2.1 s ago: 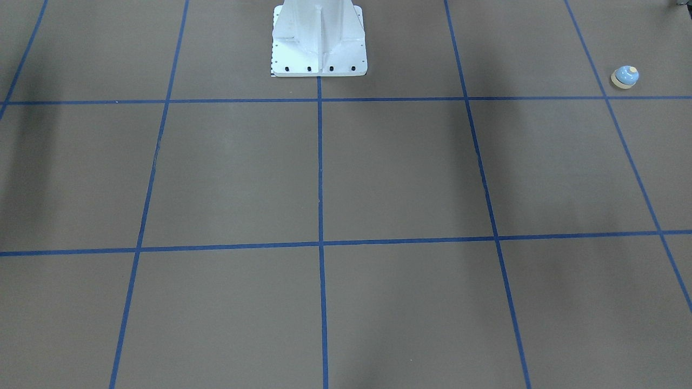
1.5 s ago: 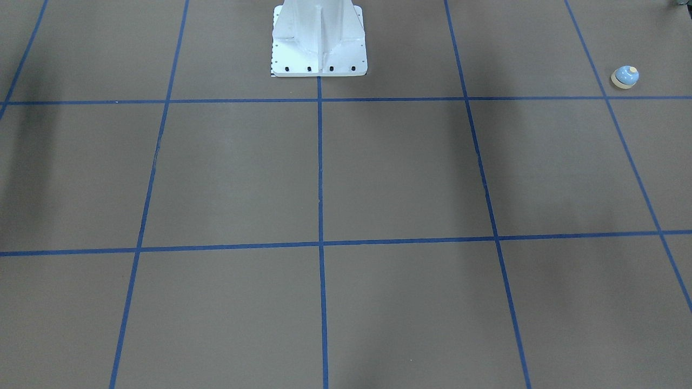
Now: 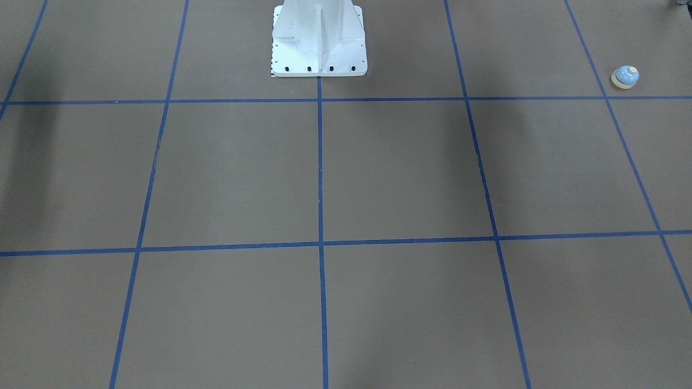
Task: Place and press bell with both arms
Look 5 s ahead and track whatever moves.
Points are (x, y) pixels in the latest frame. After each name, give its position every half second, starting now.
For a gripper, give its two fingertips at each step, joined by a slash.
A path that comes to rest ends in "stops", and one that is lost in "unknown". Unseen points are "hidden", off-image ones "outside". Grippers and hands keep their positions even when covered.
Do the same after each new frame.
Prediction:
robot's left gripper: outside outside outside outside/(678, 114) outside/(662, 90) (680, 91)/(646, 87) (656, 91)/(624, 85) (646, 89)/(614, 83) (647, 86)/(616, 80) (649, 79)/(619, 73) (644, 79)/(614, 73)

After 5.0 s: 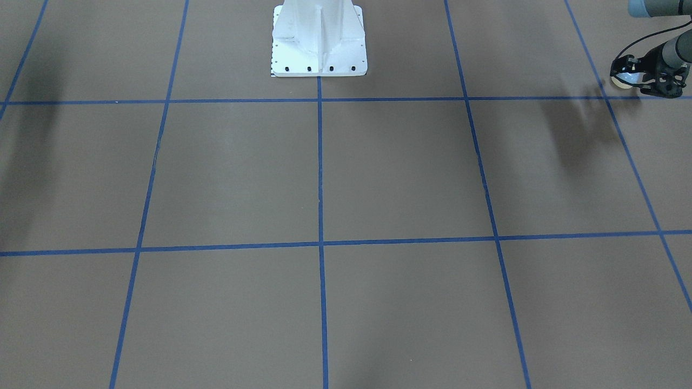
small blue bell: (625, 77) (625, 77) (625, 77) (625, 77) (625, 77) (625, 77) (625, 77) (625, 77) (624, 78) (624, 79) (613, 85)
robot's left gripper: (644, 79)/(614, 73) (641, 78)/(612, 72) (641, 78)/(611, 72) (640, 78)/(611, 72) (641, 77)/(612, 71) (641, 77)/(612, 72) (640, 77)/(612, 72) (639, 78)/(612, 72) (636, 78)/(613, 73) (634, 79)/(613, 74) (629, 80)/(608, 74)

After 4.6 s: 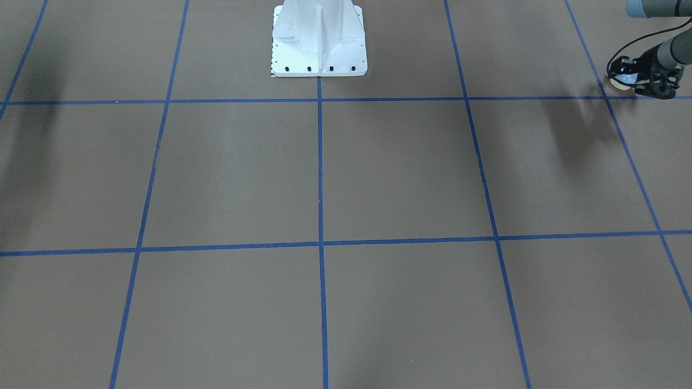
small blue bell: (624, 79) (611, 87) (597, 94) (573, 114) (537, 147) (465, 171) hidden hidden hidden hidden hidden
robot's left gripper: (633, 79)/(612, 75) (626, 80)/(605, 74) (610, 87)/(590, 80) (584, 116)/(563, 108) (548, 148)/(526, 140) (485, 168)/(460, 162) (396, 182)/(369, 180) (350, 172)/(324, 173) (332, 170)/(306, 170) (334, 170)/(302, 170) (335, 172)/(298, 172)

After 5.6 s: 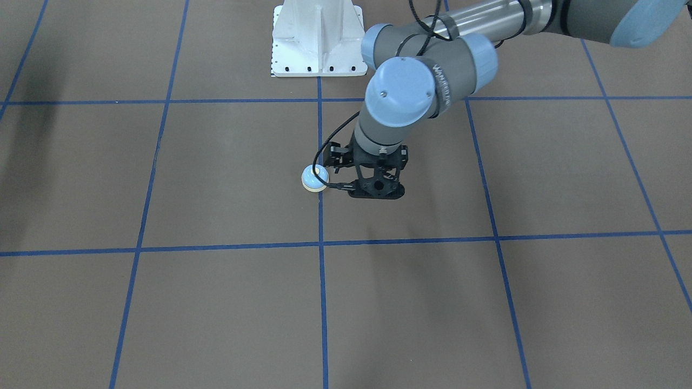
robot's left gripper: (378, 170)/(336, 167) (494, 173)/(453, 163) (642, 166)/(597, 152) outside outside outside stops
robot's right gripper: outside outside outside (62, 157)/(12, 163) (174, 152)/(126, 156) (249, 149)/(203, 150) (321, 160)/(280, 158) (325, 169)/(309, 168) (315, 173)/(315, 173) stops

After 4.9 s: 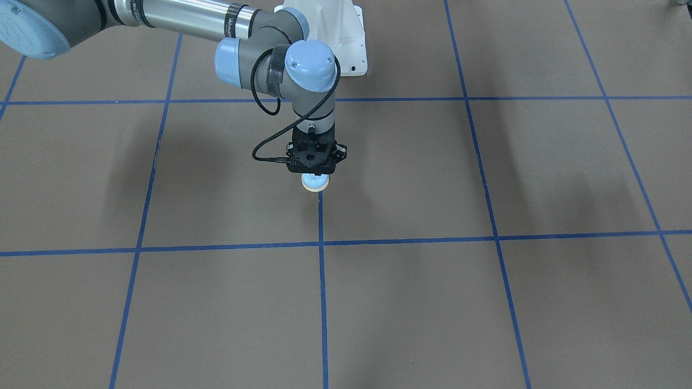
robot's right gripper: (316, 177)/(316, 177) (312, 177)/(312, 177) (312, 175)/(312, 175) (315, 161)/(315, 161) (285, 181)/(257, 181) (163, 210)/(112, 218) outside outside outside stops

